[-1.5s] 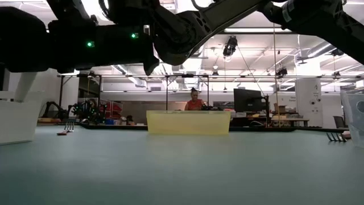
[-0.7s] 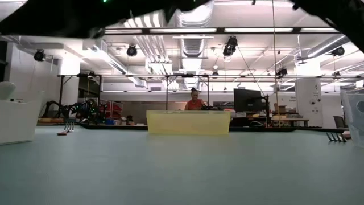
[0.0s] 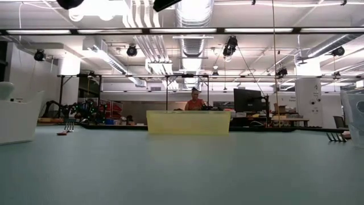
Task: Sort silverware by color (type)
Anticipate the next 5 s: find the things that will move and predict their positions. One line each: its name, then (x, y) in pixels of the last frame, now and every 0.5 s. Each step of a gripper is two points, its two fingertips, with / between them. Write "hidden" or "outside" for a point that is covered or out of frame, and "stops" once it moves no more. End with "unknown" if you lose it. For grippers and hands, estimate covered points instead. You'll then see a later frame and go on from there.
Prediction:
robot's left gripper: outside outside (36, 67)/(30, 62) (31, 83)/(24, 80) outside outside (22, 80)/(14, 77) outside outside (12, 60)/(6, 54) (76, 79)/(78, 78)
robot's right gripper: (158, 9)/(157, 12) (184, 11)/(184, 11) outside outside outside outside outside outside outside outside (215, 15)/(216, 14)

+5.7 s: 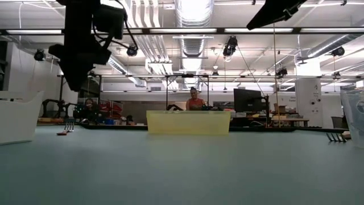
orange-handled metal fork: (67, 129) (67, 129) (67, 129) (67, 129) (67, 129) (67, 129) (67, 129) (69, 130) (78, 125) (103, 100) (137, 60)
robot's left gripper: (73, 89)/(76, 90) (69, 98)/(72, 100) (68, 113)/(73, 115) (67, 116)/(74, 119) (63, 120)/(72, 122) (61, 127)/(70, 129) (64, 132)/(71, 133) (70, 132)/(72, 132) (76, 128)/(76, 128) (105, 102)/(105, 102) (146, 53)/(146, 53)
robot's right gripper: (247, 29)/(248, 29) (244, 30)/(245, 30) (244, 31)/(244, 31) (243, 31)/(244, 31) (243, 31)/(244, 31) (243, 31)/(244, 31) (244, 31)/(244, 31) (244, 31)/(244, 31) (243, 31)/(244, 31) (237, 24)/(238, 24) (224, 18)/(225, 20)

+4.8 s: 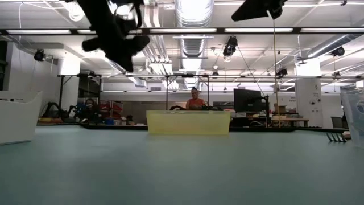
orange-handled metal fork: (125, 73) (156, 39) (162, 54) (168, 50) (169, 52) (169, 53) (185, 62) (206, 62) (197, 50) (197, 48) (257, 142)
robot's left gripper: (129, 72)/(129, 72) (160, 37)/(160, 37) (167, 50)/(167, 50) (173, 46)/(173, 46) (174, 45)/(174, 45) (174, 45)/(175, 45) (166, 48)/(173, 46) (168, 22)/(164, 14) (178, 25)/(175, 16) (202, 43)/(201, 27) (207, 46)/(207, 46)
robot's right gripper: (232, 20)/(233, 21) (217, 23)/(220, 28) (198, 26)/(206, 40) (181, 24)/(190, 38) (173, 32)/(181, 39) (179, 39)/(179, 39) (186, 47)/(186, 47) (192, 37)/(192, 37) (186, 3)/(186, 3) outside outside

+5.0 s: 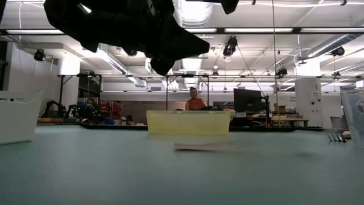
orange-handled metal fork: (257, 142) (258, 144) (258, 144) (258, 144) (258, 144) (255, 140) (234, 144) stops
robot's left gripper: (207, 46)/(207, 46) (192, 83)/(192, 83) (169, 61)/(169, 61) (155, 24)/(155, 24) outside outside outside outside outside outside outside
robot's right gripper: outside (202, 26)/(202, 26) (220, 61)/(220, 61) (233, 86)/(233, 86) (196, 128)/(196, 128) (200, 144)/(200, 144) (258, 141)/(258, 141) (249, 99)/(250, 99) (229, 103)/(229, 103) (241, 116)/(242, 116) (238, 119)/(238, 119)

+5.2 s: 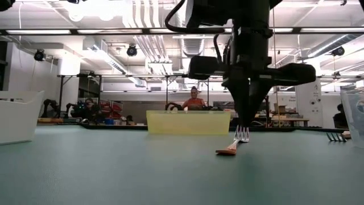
orange-handled metal fork: (235, 143) (235, 143) (233, 143) (232, 143) (233, 143) (247, 145) (258, 101) (269, 58) hidden hidden hidden
robot's right gripper: (246, 125)/(246, 125) (235, 128)/(248, 129) (227, 139)/(241, 140) (230, 143)/(240, 143) (232, 146)/(238, 147) (232, 145)/(232, 145) (222, 109)/(222, 109) (243, 68)/(243, 68) (278, 48)/(278, 48) (344, 30)/(344, 30) outside

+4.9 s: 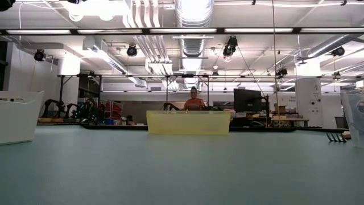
orange-handled metal fork: hidden (363, 62) (363, 69) (363, 77) (363, 81) (363, 82) (362, 88) (362, 95) (362, 98) (362, 117) (362, 118)

